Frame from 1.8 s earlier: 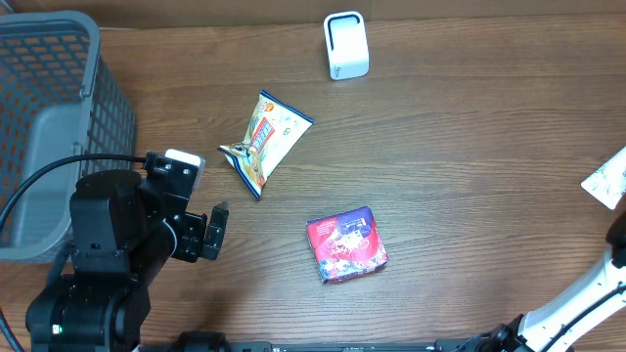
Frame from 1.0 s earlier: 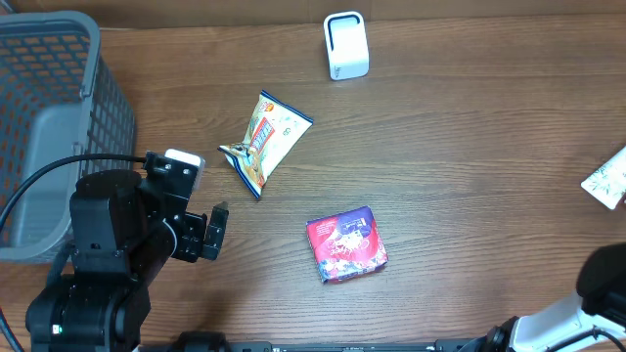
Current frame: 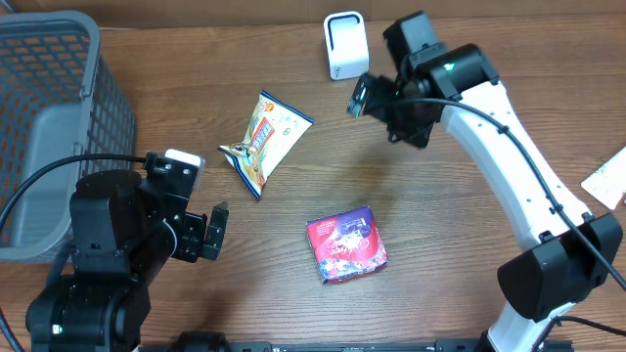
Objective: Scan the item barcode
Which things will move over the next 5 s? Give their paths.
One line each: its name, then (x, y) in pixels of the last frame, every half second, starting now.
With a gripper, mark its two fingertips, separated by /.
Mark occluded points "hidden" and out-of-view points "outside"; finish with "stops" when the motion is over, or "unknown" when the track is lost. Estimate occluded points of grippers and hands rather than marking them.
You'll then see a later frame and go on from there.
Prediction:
robot's right gripper: (350, 111)/(395, 133) (363, 168)/(411, 181) (367, 173)/(417, 183) (379, 201)/(431, 209) (373, 228)/(421, 230) (331, 232)/(372, 224) (341, 225)/(362, 219) (352, 228)/(356, 227) (347, 209)/(347, 209) (346, 197)/(387, 203) (353, 223)/(391, 219)

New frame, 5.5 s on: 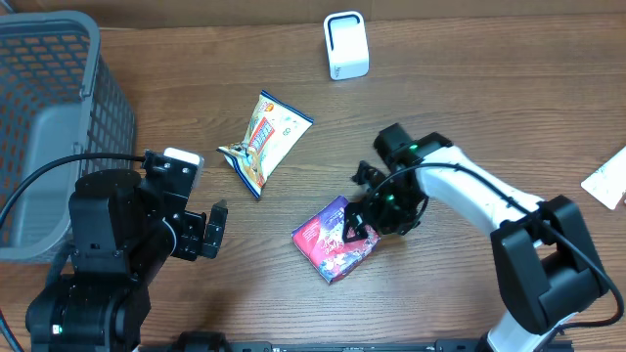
pink and purple packet: (335, 240) (318, 244) (317, 244) (316, 246) (314, 236) (312, 201) (327, 207) (345, 208) (337, 208) (344, 192) (358, 171)
robot's left gripper: (157, 185)/(220, 204) (157, 185)/(220, 204) (157, 185)/(220, 204) (157, 185)/(220, 204) (157, 185)/(220, 204) (163, 189)/(223, 207) (170, 189)/(228, 204) (175, 195)/(232, 203) (180, 199)/(234, 206) (179, 201)/(235, 204) (179, 206)/(235, 205)
robot's right gripper: (345, 242)/(380, 233) (340, 243)/(353, 238) (332, 253)/(362, 242) (339, 252)/(342, 251) (344, 258)/(345, 258) (332, 212)/(334, 214) (332, 216)/(333, 218) (353, 206)/(354, 207) (334, 218)/(334, 219) (364, 182)/(365, 184) (381, 133)/(384, 171)

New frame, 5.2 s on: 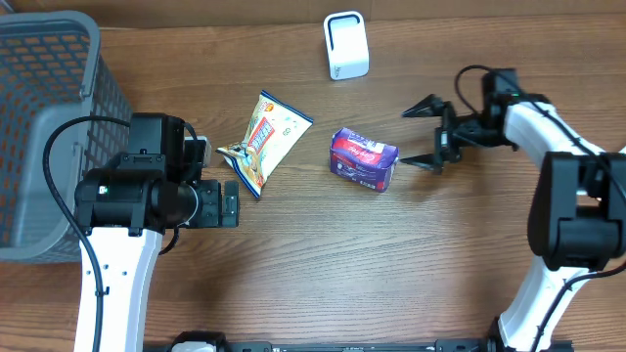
pink and purple packet: (364, 160) (364, 160) (364, 160) (362, 158) (359, 153) (361, 145) (366, 136) (371, 127) (371, 127) (367, 129) (353, 136)
robot's right gripper: (404, 114)/(404, 158) (436, 131)/(437, 155) (425, 192)/(425, 192) (363, 199)/(363, 199) (354, 187)/(354, 187) (379, 163)/(381, 166) (371, 140)/(405, 157) (384, 105)/(420, 116) (388, 102)/(418, 116) (377, 101)/(399, 116) (365, 130)/(383, 143)

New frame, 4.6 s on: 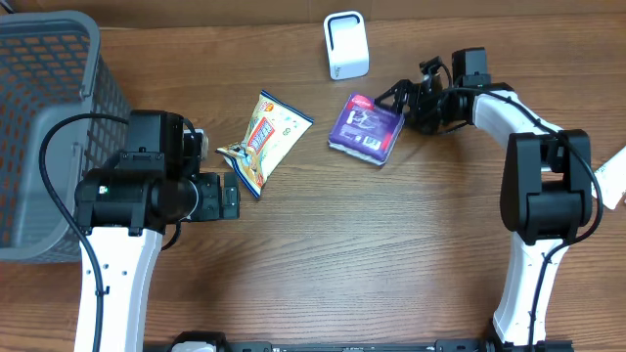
pink and purple packet: (366, 130) (349, 138) (334, 144) (341, 155) (344, 154) (344, 154) (345, 157) (351, 141) (356, 123) (362, 104) (378, 87)
robot's right gripper: (374, 106)/(396, 121) (362, 128)/(382, 143) (353, 151)/(354, 151) (363, 161)/(363, 161) (363, 154)/(385, 163) (365, 161)/(380, 167) (370, 166)/(370, 166) (376, 147)/(376, 147) (388, 135)/(389, 135) (397, 118)/(397, 118) (400, 119)/(400, 119)

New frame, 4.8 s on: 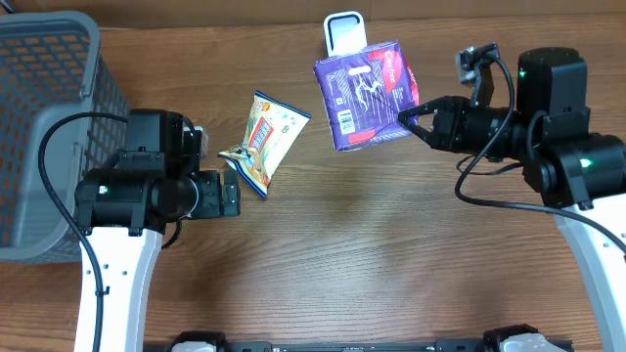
pink and purple packet: (367, 96) (395, 73) (374, 37) (352, 1) (370, 1) (341, 8) (331, 18) (321, 27) (330, 17) (332, 18) (359, 13)
robot's right gripper: (400, 119)/(400, 119) (420, 99)/(421, 99) (417, 24)/(417, 24) (378, 6)/(378, 6) (377, 7)/(377, 7) (357, 26)/(357, 26) (344, 34)/(344, 33) (340, 40)/(341, 40) (352, 31)/(352, 30) (351, 31)/(351, 31) (355, 21)/(356, 21)

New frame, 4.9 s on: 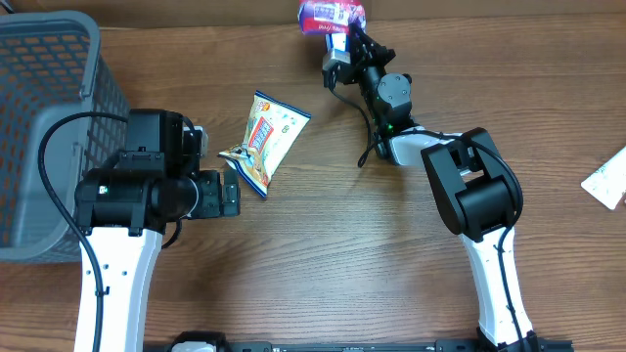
pink and purple packet: (332, 14) (468, 8) (582, 61) (623, 120) (613, 142) (585, 136) (573, 134) stops
robot's left gripper: (180, 197)/(235, 193) (180, 197)/(235, 193) (180, 197)/(235, 193) (180, 197)/(235, 193) (180, 197)/(235, 193) (180, 197)/(235, 193) (180, 197)/(235, 193) (180, 197)/(235, 193) (180, 196)/(235, 192) (176, 161)/(232, 158) (145, 150)/(209, 149)
robot's right gripper: (352, 25)/(353, 25) outside (589, 69)/(589, 69) (614, 157)/outside outside (450, 48)/(491, 64) (440, 60)/(481, 55) (392, 121)/(437, 114) (325, 84)/(356, 95) (261, 122)/(289, 136) (243, 144)/(274, 157)

